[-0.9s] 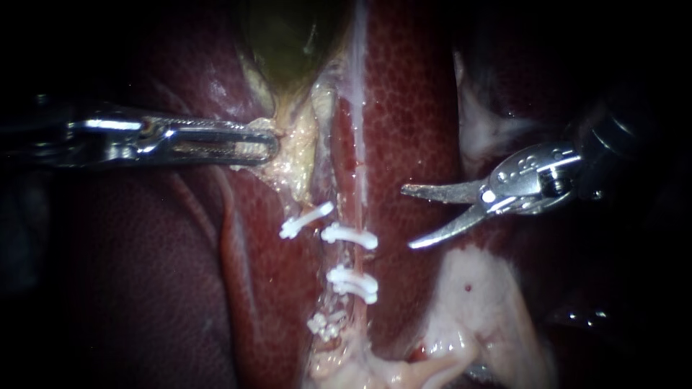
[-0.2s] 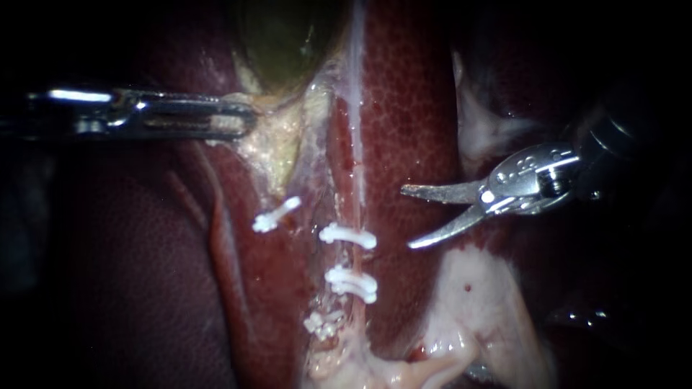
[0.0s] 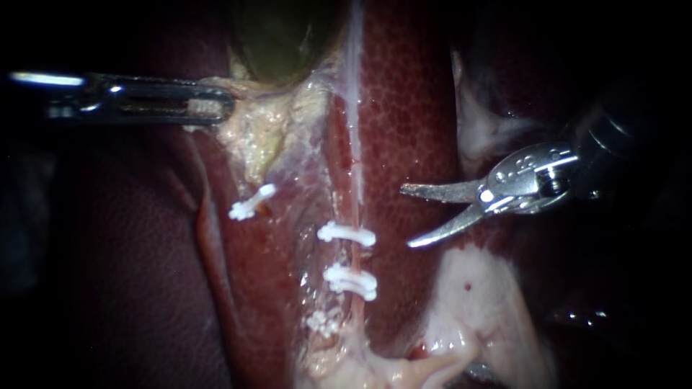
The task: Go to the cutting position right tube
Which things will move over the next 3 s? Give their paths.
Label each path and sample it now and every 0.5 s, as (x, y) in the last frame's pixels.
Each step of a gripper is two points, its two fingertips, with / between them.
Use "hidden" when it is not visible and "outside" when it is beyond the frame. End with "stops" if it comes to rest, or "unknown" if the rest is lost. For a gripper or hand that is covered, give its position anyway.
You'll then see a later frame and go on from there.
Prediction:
thin tube with white clips: (356, 219) (353, 217) (351, 217) (351, 217) (350, 217) (344, 218) (339, 219)
single white surgical clip: (252, 202) (235, 190) stops
left gripper: (234, 102)/(229, 113) (214, 86)/(211, 98) stops
right gripper: (400, 188)/(408, 244) (398, 190)/(405, 245) (386, 218)/(383, 268) (370, 234)/(370, 280) (352, 247)/(355, 290) (325, 249)/(333, 290) (298, 250)/(311, 291)

